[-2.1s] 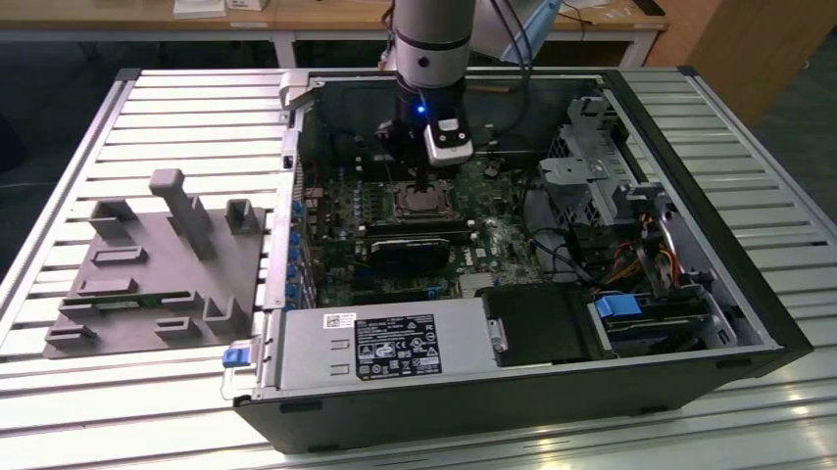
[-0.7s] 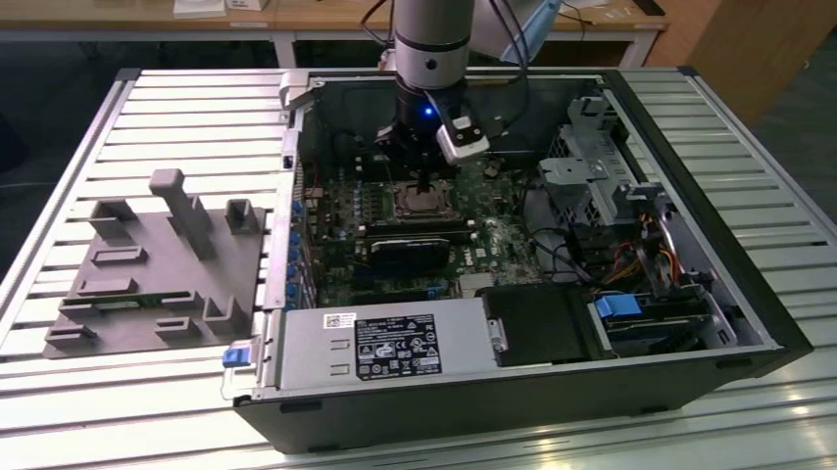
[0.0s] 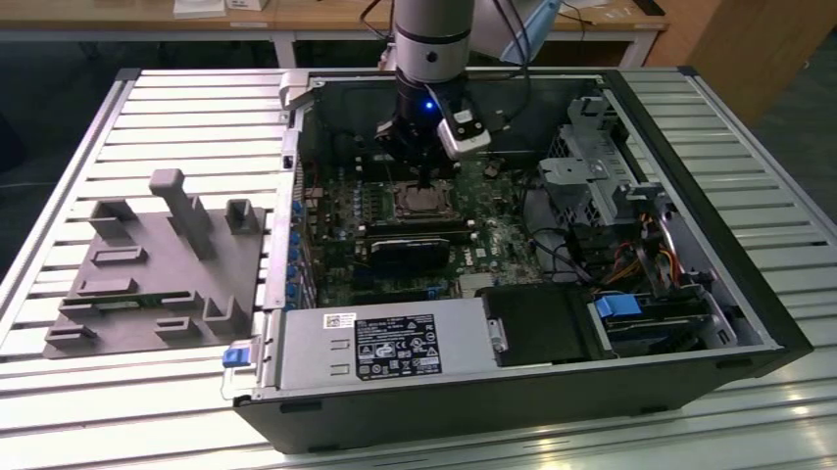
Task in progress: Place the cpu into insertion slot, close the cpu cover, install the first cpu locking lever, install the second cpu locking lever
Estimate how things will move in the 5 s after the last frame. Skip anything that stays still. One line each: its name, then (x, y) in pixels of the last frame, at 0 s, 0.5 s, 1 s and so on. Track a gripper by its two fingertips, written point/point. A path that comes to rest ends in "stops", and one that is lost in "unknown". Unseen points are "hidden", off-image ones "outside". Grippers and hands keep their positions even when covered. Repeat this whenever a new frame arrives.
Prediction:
gripper: (426, 184)/(426, 184) (427, 180)/(426, 179) (427, 179)/(426, 179) (427, 179)/(426, 179) (426, 179)/(426, 179) (418, 179)/(418, 179) (410, 179)/(410, 179) (401, 180)/(401, 180) (392, 180)/(392, 180) (384, 180)/(384, 180) (382, 180)/(382, 180)

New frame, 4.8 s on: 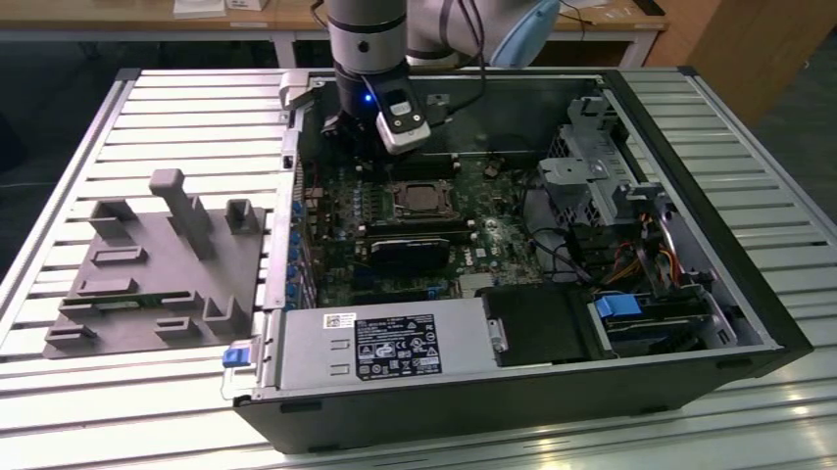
gripper: (382, 180)/(382, 180) (382, 177)/(382, 177) (383, 174)/(383, 174) (383, 172)/(383, 172) (380, 171)/(380, 171) (377, 165)/(377, 165) (374, 160)/(374, 160) (372, 152)/(372, 152) (372, 151)/(372, 151) (376, 151)/(376, 151) (384, 151)/(384, 151)

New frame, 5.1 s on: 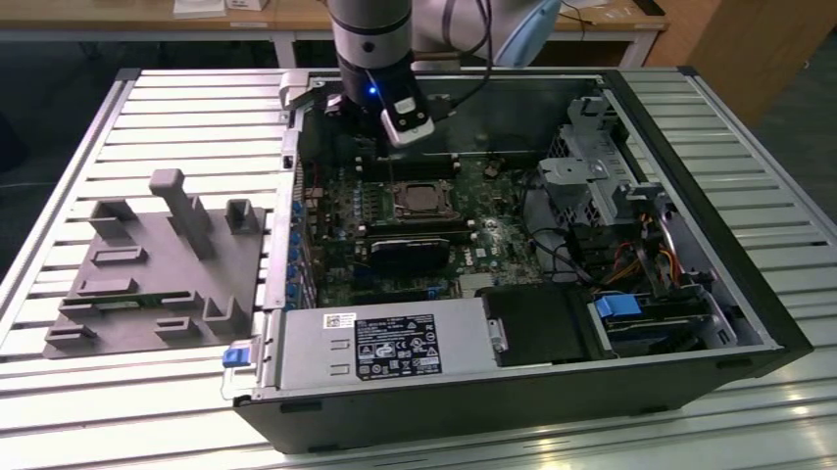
metal CPU locking lever: (391, 167) (406, 170) (415, 172) stops
gripper: (385, 151)/(385, 151) (396, 151)/(396, 151) (409, 151)/(409, 151) (414, 152)/(414, 152) (418, 152)/(418, 152) (422, 154)/(421, 154) (424, 156)/(424, 156) (424, 159)/(424, 159) (426, 162)/(425, 162) stops

